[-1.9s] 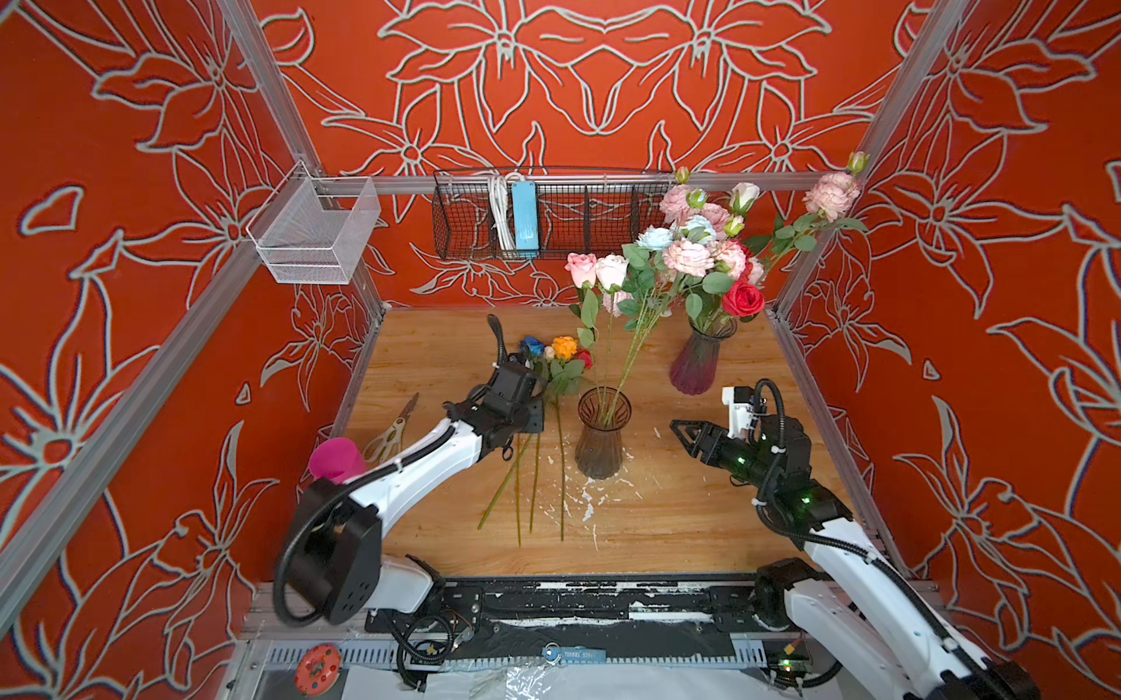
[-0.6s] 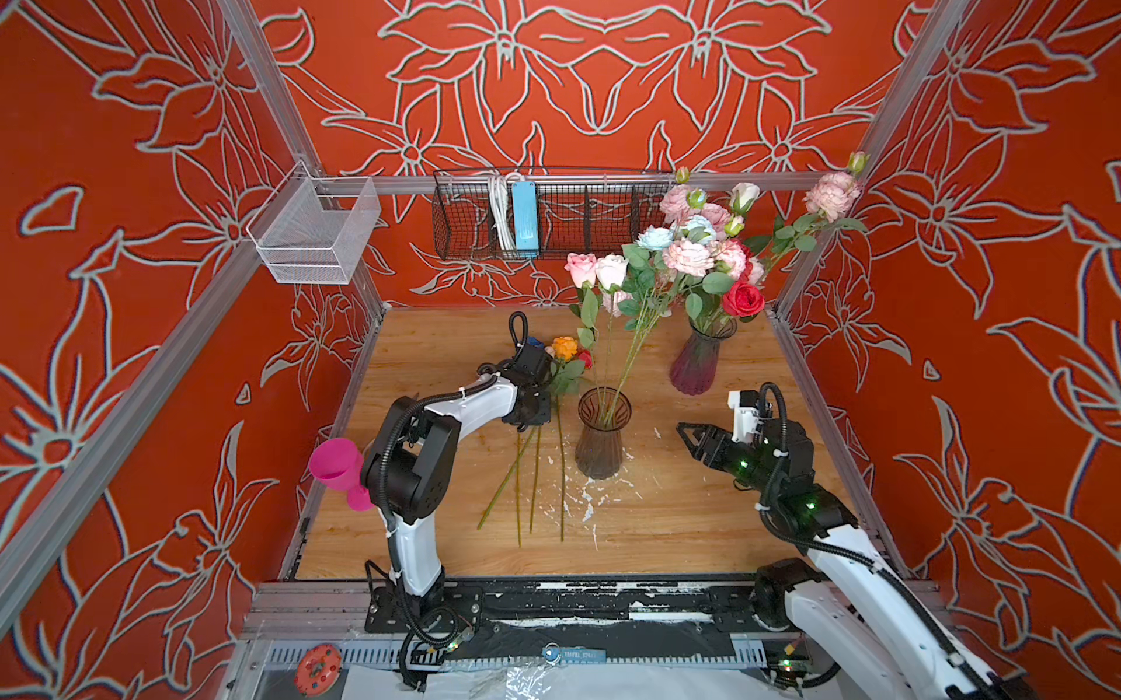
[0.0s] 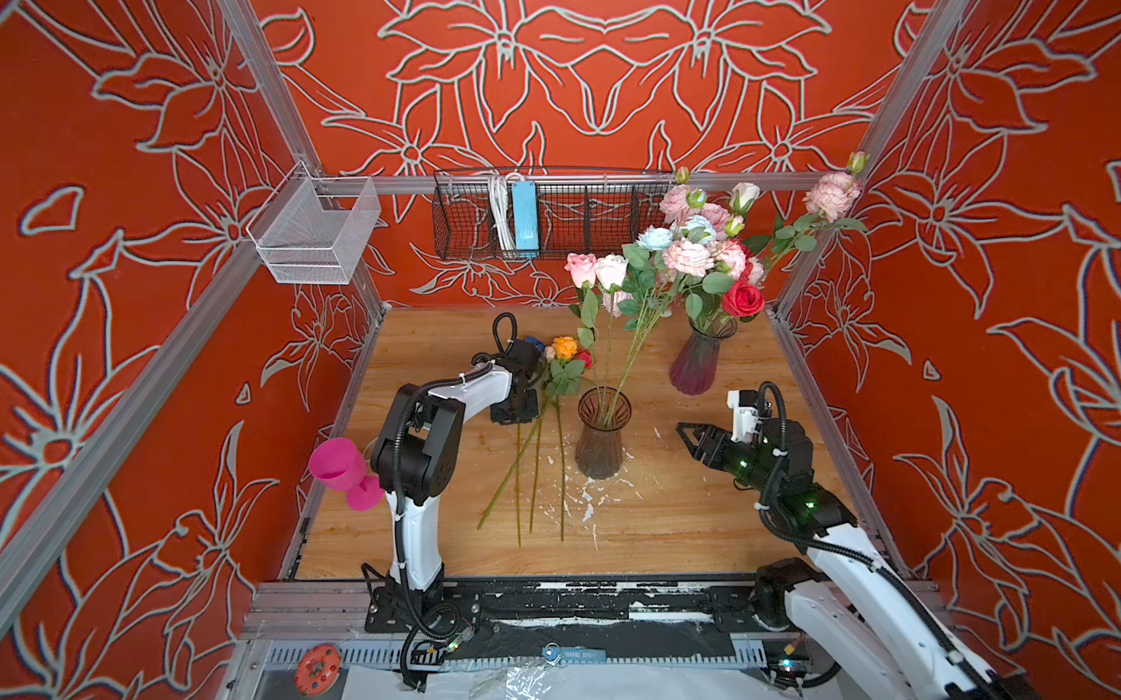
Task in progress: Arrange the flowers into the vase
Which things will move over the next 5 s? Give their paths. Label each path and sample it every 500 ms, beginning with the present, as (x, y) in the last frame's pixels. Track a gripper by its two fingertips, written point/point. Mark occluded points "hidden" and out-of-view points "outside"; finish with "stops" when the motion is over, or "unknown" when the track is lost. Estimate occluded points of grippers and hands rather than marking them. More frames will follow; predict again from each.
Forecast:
blue rose: (524, 434) (524, 434) (508, 396) (492, 357) (489, 314) (542, 268) (609, 258) (636, 290) (635, 329) (634, 348) (634, 348)
left gripper: (511, 416)/(526, 416) (515, 418)/(522, 418) (507, 397)/(512, 398) (498, 376)/(503, 379) (501, 348)/(504, 352) (548, 309)/(551, 314) (601, 293)/(604, 299) (615, 303)/(620, 309) (582, 336)/(597, 344) (541, 373)/(563, 379) (540, 391)/(557, 395)

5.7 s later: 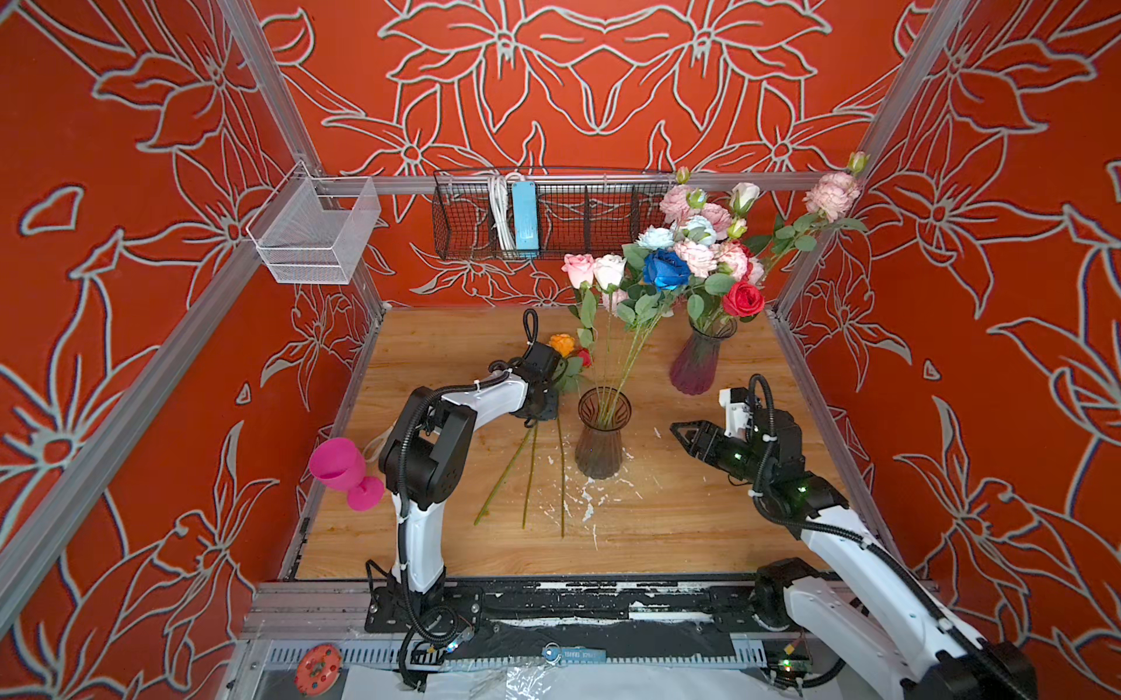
yellow rose: (531, 422) (526, 419) (521, 417) (516, 372) (572, 335) (628, 327) (632, 322) (632, 315) (617, 284) (592, 320) (567, 354)
left gripper: (540, 415)/(548, 416) (530, 414)/(537, 416) (520, 413)/(526, 416) (518, 376)/(523, 380) (575, 347)/(578, 352) (629, 343)/(631, 349) (620, 342)/(630, 351) (583, 343)/(615, 364) (484, 387)/(516, 388) (448, 406)/(480, 399) (465, 406)/(503, 399)
right gripper: (671, 427)/(674, 423) (668, 421)/(672, 417) (666, 416)/(670, 411) (667, 389)/(671, 384) (645, 372)/(655, 360) (625, 377)/(635, 363) (623, 371)/(628, 366) (622, 364)/(627, 359) (609, 328)/(615, 324) (594, 360)/(599, 357) (600, 376)/(611, 367)

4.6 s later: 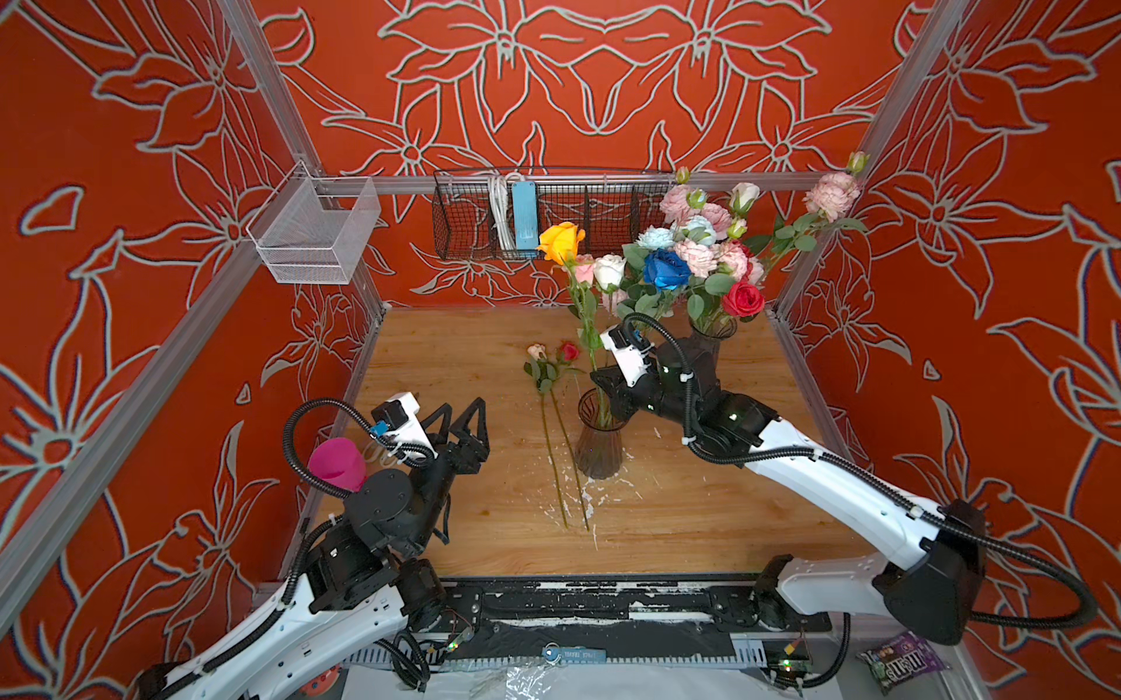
yellow rose: (585, 336) (562, 359) stops
red rose: (552, 429) (552, 429) (552, 429) (552, 429) (545, 432) (535, 437) (501, 427) (462, 413) (492, 341) (611, 274) (636, 310)
left gripper: (448, 406)/(482, 399) (469, 406)/(508, 399) (497, 409)/(520, 409) (521, 407)/(544, 407) (527, 412)/(545, 412) (521, 422)/(532, 422) (492, 419)/(499, 420) (457, 413)/(462, 416) (489, 349)/(495, 352) (594, 280)/(599, 285) (615, 304)/(620, 308)
right gripper: (590, 376)/(595, 373) (603, 376)/(615, 366) (627, 390)/(643, 378) (662, 432)/(682, 426) (677, 450)/(698, 447) (678, 453)/(700, 451) (668, 447)/(690, 443) (655, 439)/(676, 432) (633, 436)/(653, 426) (663, 425)/(686, 417) (678, 429)/(703, 420)

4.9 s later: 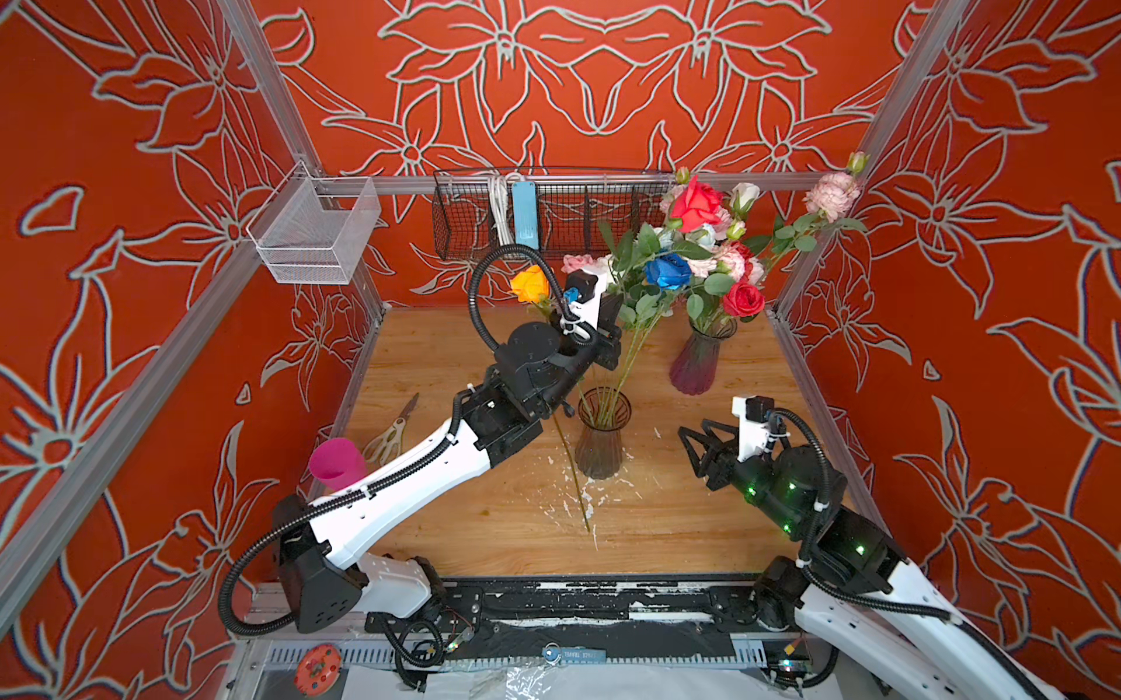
red rose: (638, 301) (631, 345) (636, 362) (647, 364) stops
pale peach rose: (560, 434) (560, 434) (560, 434) (560, 434) (560, 434) (560, 434) (560, 434) (560, 434) (534, 446) (501, 434) (478, 400)
left gripper: (617, 294)/(622, 297) (608, 346)/(613, 350) (601, 351)/(622, 362) (558, 360)/(587, 373) (527, 378)/(555, 390) (518, 397)/(542, 403) (536, 404)/(560, 401) (545, 402)/(554, 402) (526, 413)/(532, 413) (494, 402)/(499, 404) (473, 375)/(478, 378)
right gripper: (680, 429)/(704, 420) (671, 430)/(697, 422) (668, 430)/(694, 422) (665, 430)/(691, 422) (667, 430)/(693, 424) (673, 430)/(699, 428) (680, 429)/(708, 430) (681, 432)/(709, 434) (680, 429)/(706, 430) (667, 424)/(692, 422) (641, 415)/(663, 406)

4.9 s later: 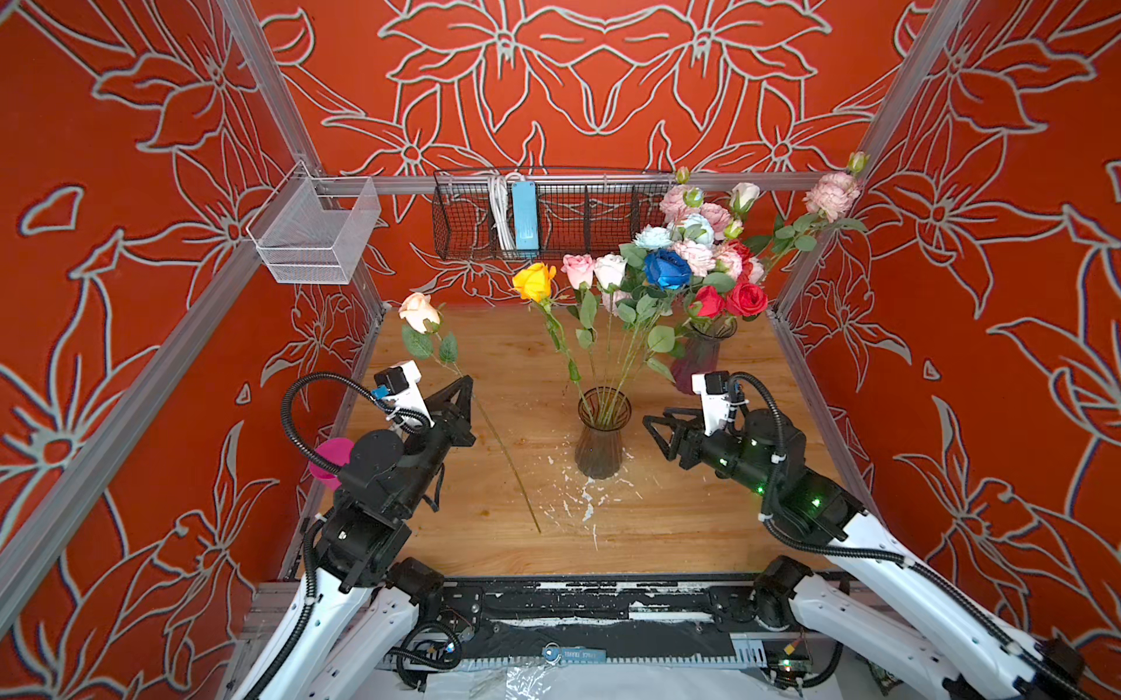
pale peach rose: (473, 404) (501, 385) (576, 380) (601, 369) (604, 360) (625, 286) (618, 293) (585, 353) stops
left gripper: (466, 376)/(471, 380) (503, 369)/(508, 373) (582, 364)/(585, 369) (604, 350)/(608, 355) (531, 344)/(564, 361) (442, 382)/(476, 383) (425, 395)/(457, 388) (447, 399)/(483, 389) (457, 400)/(496, 393) (470, 406)/(506, 403) (475, 420)/(505, 421)
right gripper: (643, 418)/(666, 409) (634, 404)/(652, 394) (618, 390)/(638, 376) (595, 404)/(601, 399) (595, 397)/(601, 392) (606, 324)/(611, 320) (607, 324)/(612, 321) (603, 359)/(624, 350) (646, 357)/(682, 346) (721, 389)/(780, 380) (707, 384)/(768, 374)

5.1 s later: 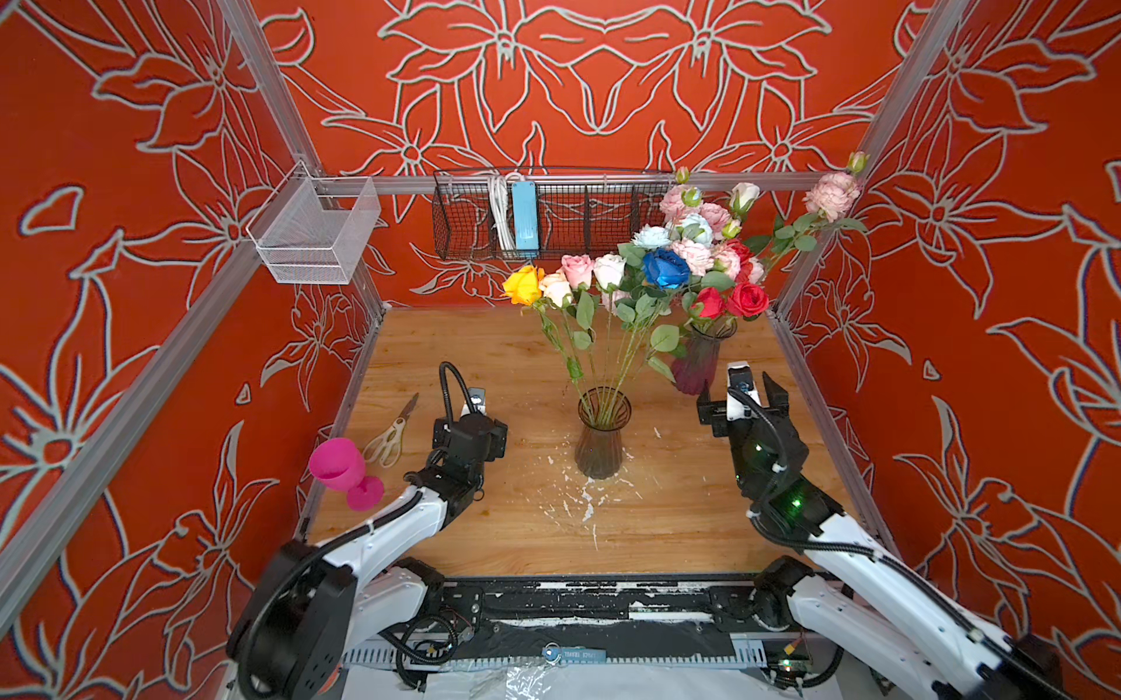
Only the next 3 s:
left gripper: (476, 423)/(504, 425) (448, 415)/(473, 415) stops
right gripper: (704, 383)/(765, 373) (692, 422)/(723, 420) (711, 413)/(737, 413) stops

